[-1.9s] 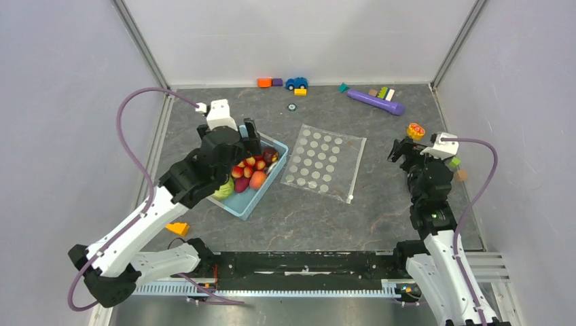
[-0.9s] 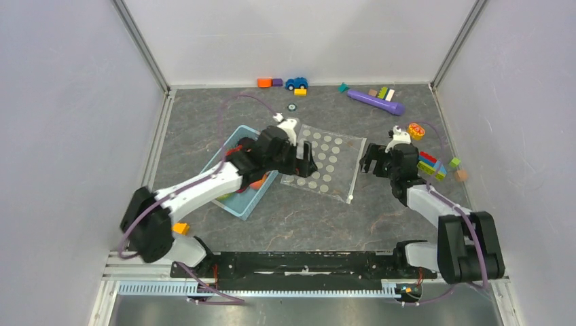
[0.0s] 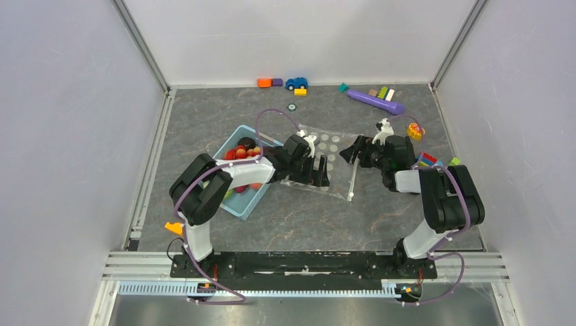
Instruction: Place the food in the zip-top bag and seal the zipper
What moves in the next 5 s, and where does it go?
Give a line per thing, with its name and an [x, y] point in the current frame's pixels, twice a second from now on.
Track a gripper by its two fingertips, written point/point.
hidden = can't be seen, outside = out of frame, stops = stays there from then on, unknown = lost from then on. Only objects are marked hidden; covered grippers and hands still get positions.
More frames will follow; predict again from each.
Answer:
clear dotted zip-top bag: [323, 162] [322, 161] [331, 151] [334, 148] [325, 162] [326, 168] [326, 173] [318, 175] [319, 179] [355, 151] [369, 148]
left gripper: [324, 158]/[328, 186] [325, 157]/[331, 185] [316, 147]/[328, 175] [307, 120]/[331, 147] [325, 115]/[342, 139] [326, 132]/[336, 145] [325, 144]/[329, 151] [321, 149]/[326, 154] [322, 154]/[327, 159] [330, 143]/[341, 163] [329, 132]/[343, 163]
right gripper: [358, 139]/[341, 155] [346, 155]/[341, 162] [349, 149]/[349, 153] [349, 147]/[351, 151] [340, 155]/[342, 160] [337, 161]/[340, 166] [347, 154]/[329, 176] [347, 162]/[338, 182] [344, 169]/[343, 180] [366, 149]/[367, 157] [362, 142]/[362, 149]

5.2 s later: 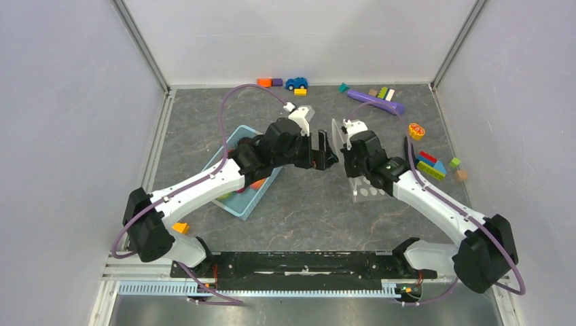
clear dotted zip-top bag: [360, 164] [348, 162] [344, 161] [349, 160] [354, 165] [354, 168] stops
left gripper: [323, 131]/[337, 161] [323, 131]/[334, 161] [325, 153]/[329, 163] [323, 160]/[325, 165] [324, 159]/[325, 165] [324, 153]/[328, 166] [323, 141]/[333, 168] [285, 140]/[294, 167] [242, 145]/[251, 171] [246, 142]/[252, 166] [244, 153]/[246, 166]
right gripper: [344, 150]/[345, 156] [337, 159]/[339, 164] [335, 160]/[337, 164] [353, 156]/[355, 161] [367, 159]/[369, 165] [366, 162]/[368, 167] [362, 159]/[362, 165] [360, 160]/[360, 166] stops

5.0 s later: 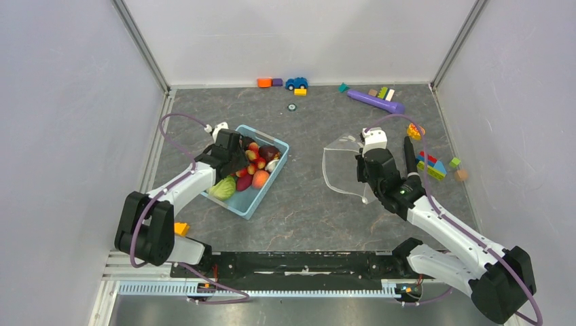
bunch of small red fruits: [247, 162] [246, 163] [244, 168] [247, 172] [248, 172] [248, 172] [248, 172] [249, 172] [250, 173] [252, 171] [263, 166]
purple sweet potato: [244, 182] [245, 185] [244, 196] stops
left gripper: [245, 152]/[246, 166] [242, 159]/[244, 166] [240, 160]/[240, 166] [244, 160]/[242, 166] [246, 133]/[250, 156] [260, 137]/[266, 162] [269, 145]/[265, 171] [270, 152]/[265, 174] [268, 158]/[262, 174] [263, 162]/[259, 170] [261, 158]/[260, 164]

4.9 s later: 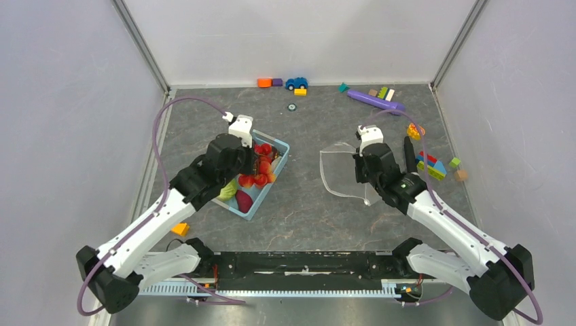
clear dotted zip-top bag: [347, 173] [343, 175] [335, 176] [327, 177] [324, 177] [324, 180] [319, 174] [322, 178] [322, 176] [327, 175] [338, 172]
bunch of small red fruits: [256, 166] [304, 167] [324, 175] [322, 177] [316, 179] [315, 186] [311, 176] [318, 181] [320, 180] [324, 179] [333, 183]
left gripper: [255, 159]/[253, 165] [297, 153]/[296, 157] [318, 160]/[317, 164] [317, 163]/[316, 167] [312, 168]/[311, 171] [313, 176]/[311, 180] [313, 163]/[311, 168] [325, 168]/[324, 175] [311, 153]/[328, 176] [290, 159]/[303, 172] [281, 157]/[281, 183]
right gripper: [356, 162]/[356, 168] [349, 163]/[349, 169] [347, 163]/[347, 169] [345, 163]/[345, 169] [336, 164]/[336, 169] [331, 162]/[333, 166] [329, 161]/[331, 165] [327, 163]/[329, 167] [329, 160]/[331, 164] [345, 160]/[347, 164] [366, 155]/[367, 161]

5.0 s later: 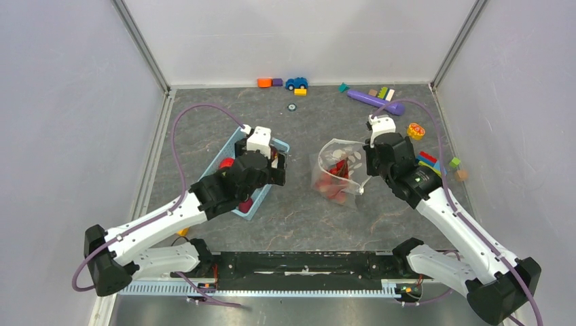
orange peach: hidden [261, 181] [261, 181] [260, 182] [259, 183] [258, 185] [256, 182] [261, 151] [296, 132] [334, 149] [348, 160]
left gripper: [282, 157]/[282, 183] [267, 150]/[271, 176] [262, 151]/[268, 176] [259, 153]/[266, 176] [257, 154]/[264, 176] [255, 162]/[261, 179] [253, 166]/[254, 182] [262, 139]/[253, 155] [299, 121]/[285, 137] [338, 139]/[325, 151] [355, 152]/[340, 160]

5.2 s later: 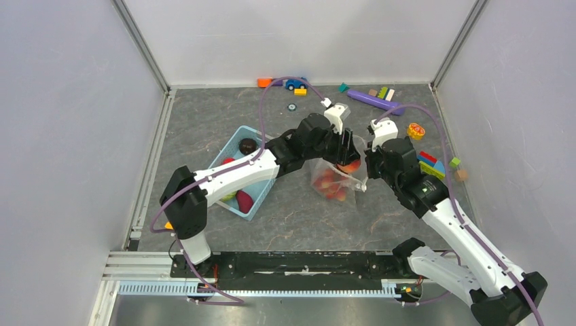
orange peach: [349, 163] [338, 177] [337, 175] stops
left gripper: [357, 156]/[341, 163] [354, 134]/[361, 163] [313, 130]/[324, 156] [250, 141]/[252, 164] [236, 141]/[238, 170] [236, 144]/[238, 173] [237, 146]/[240, 173] [239, 150]/[240, 175] [238, 153]/[236, 176] [237, 156]/[230, 178] [236, 156]/[229, 178]

